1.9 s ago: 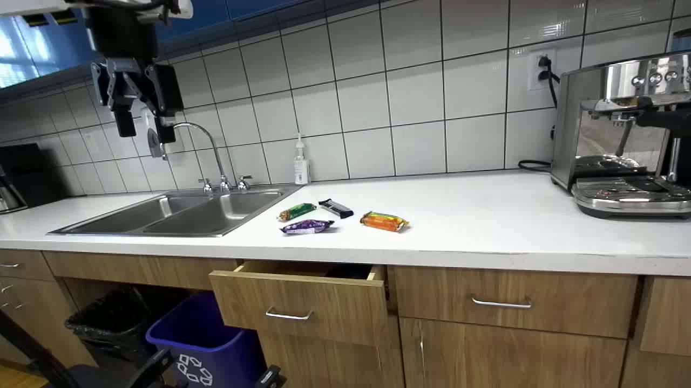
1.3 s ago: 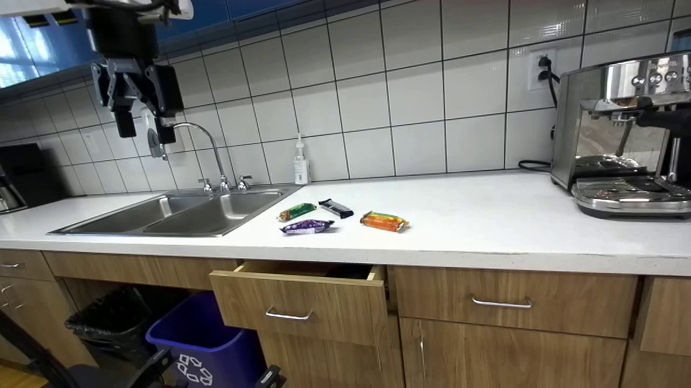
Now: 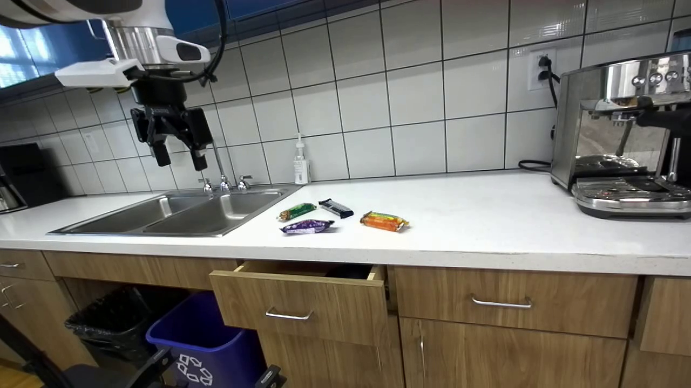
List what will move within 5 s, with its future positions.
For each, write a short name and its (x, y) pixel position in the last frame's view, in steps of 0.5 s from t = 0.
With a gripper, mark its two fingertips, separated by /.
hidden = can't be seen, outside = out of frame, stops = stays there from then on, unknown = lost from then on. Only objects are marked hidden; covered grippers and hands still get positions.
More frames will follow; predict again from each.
gripper: (203, 168)/(167, 165) (211, 182)/(177, 178) (226, 197)/(193, 192) (238, 214)/(206, 208) (248, 223)/(217, 216) (248, 223)/(217, 216) (252, 224)/(220, 218) (266, 229)/(233, 225) (279, 235)/(244, 233) (288, 241)/(255, 240) (290, 250)/(256, 249)

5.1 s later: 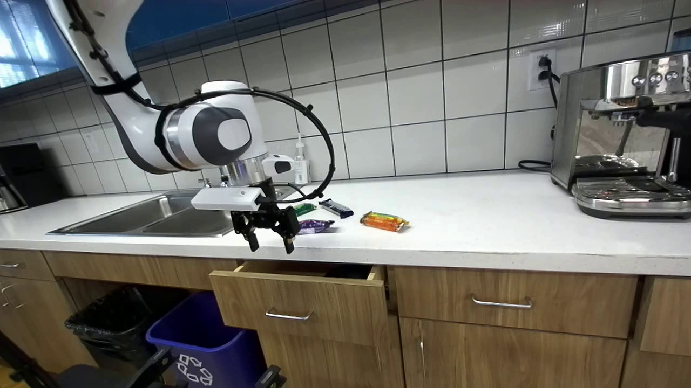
wooden drawer with metal handle: (300, 301) (300, 301) (300, 301) (300, 301) (300, 301) (300, 301) (299, 302) (296, 305) (294, 308) (290, 313) (286, 320)
gripper: (290, 251)/(256, 250) (292, 258)/(257, 259) (296, 262)/(262, 264) (300, 265)/(266, 267) (301, 270)/(268, 271) (301, 274)/(268, 275) (300, 277)/(268, 277) (295, 285)/(262, 283) (290, 291)/(258, 288) (284, 299)/(251, 296) (275, 314)/(241, 310)

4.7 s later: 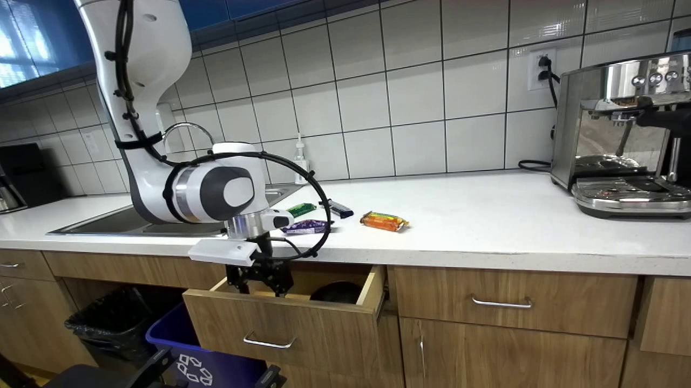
gripper: (280, 306)/(246, 302) (272, 318)/(237, 314) (265, 313)/(233, 306) (264, 290)/(234, 281) (263, 270)/(233, 261) (274, 251)/(245, 242) (287, 230)/(260, 221) (296, 215)/(272, 206) (304, 216)/(285, 205) (309, 221)/(293, 210) (311, 225)/(296, 213)

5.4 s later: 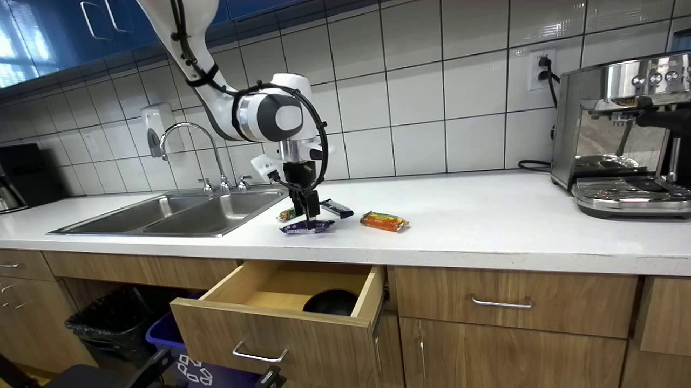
purple snack bar: (307, 226) (307, 226) (306, 225) (298, 226) (290, 226) (281, 227) (260, 238) (250, 249) (249, 258) (253, 266) (263, 286)
gripper: (313, 228)/(299, 216) (313, 230)/(300, 219) (310, 228)/(305, 223) (309, 225)/(307, 223) (302, 223)/(300, 221) (285, 229)/(283, 227) (264, 241)/(262, 238) (251, 252)/(250, 249) (251, 262)/(250, 259) (255, 269)/(254, 265) (257, 277)/(257, 272)

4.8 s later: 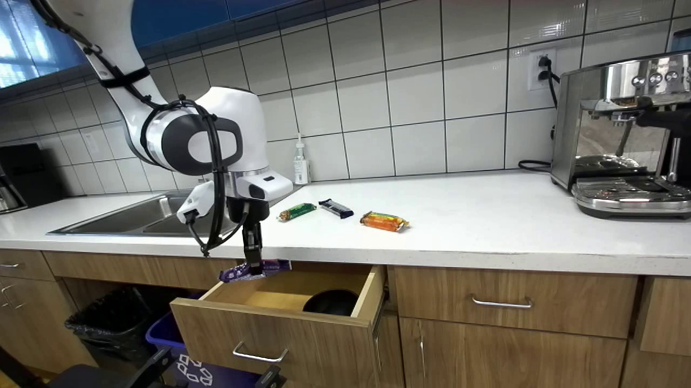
purple snack bar: (255, 271) (273, 307) stops
gripper: (257, 273)/(257, 270) (257, 280)/(256, 267) (258, 275)/(255, 253) (257, 261)/(253, 239) (255, 250)/(251, 229) (266, 231)/(259, 212) (290, 211)/(281, 194) (317, 205)/(309, 188) (340, 207)/(332, 190) (359, 212)/(351, 195) (369, 217)/(365, 200)

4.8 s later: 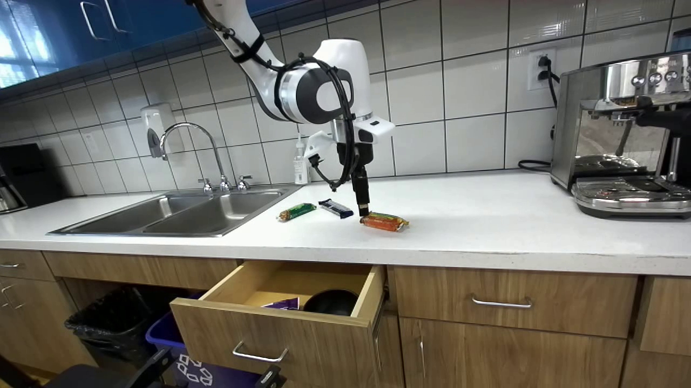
orange snack bar: (384, 221) (384, 221) (384, 221) (384, 221) (384, 221) (384, 220) (383, 220) (374, 215) (364, 209) (336, 213) (313, 218)
gripper: (366, 215)/(360, 198) (373, 222)/(369, 204) (377, 227)/(375, 209) (379, 227)/(378, 209) (381, 227)/(380, 210) (382, 227)/(381, 215) (382, 226)/(381, 218) (379, 222)/(379, 214) (364, 213)/(364, 206) (336, 216)/(337, 208) (303, 228)/(303, 219)

